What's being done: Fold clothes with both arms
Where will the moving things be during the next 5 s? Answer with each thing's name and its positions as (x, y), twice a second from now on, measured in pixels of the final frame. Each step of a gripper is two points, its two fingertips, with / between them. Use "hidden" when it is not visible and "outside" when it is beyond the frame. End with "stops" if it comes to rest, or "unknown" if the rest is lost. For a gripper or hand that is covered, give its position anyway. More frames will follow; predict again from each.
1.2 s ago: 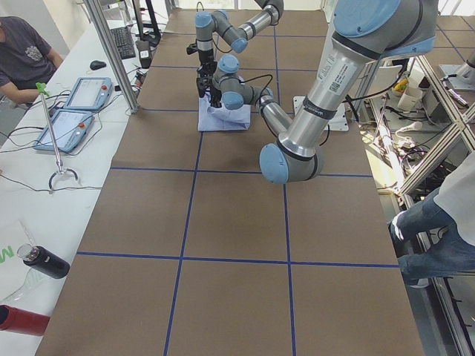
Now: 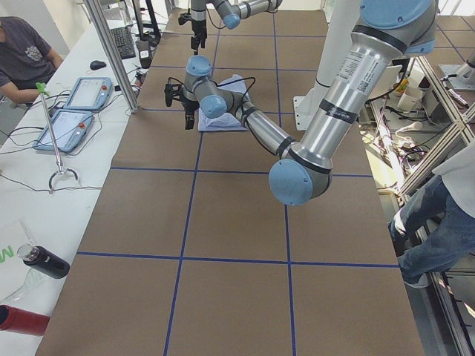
robot's left gripper: (188, 129)/(187, 111) (186, 157)/(191, 139) (193, 203)/(202, 182) (190, 239)/(198, 213) (200, 259)/(205, 232) (207, 256)/(213, 231) (210, 257)/(215, 232) (211, 258)/(216, 233) stops
robot's right gripper: (197, 56)/(203, 49) (208, 34)/(209, 27) (227, 17)/(226, 9) (232, 9)/(233, 2) (233, 3)/outside (235, 5)/outside stops

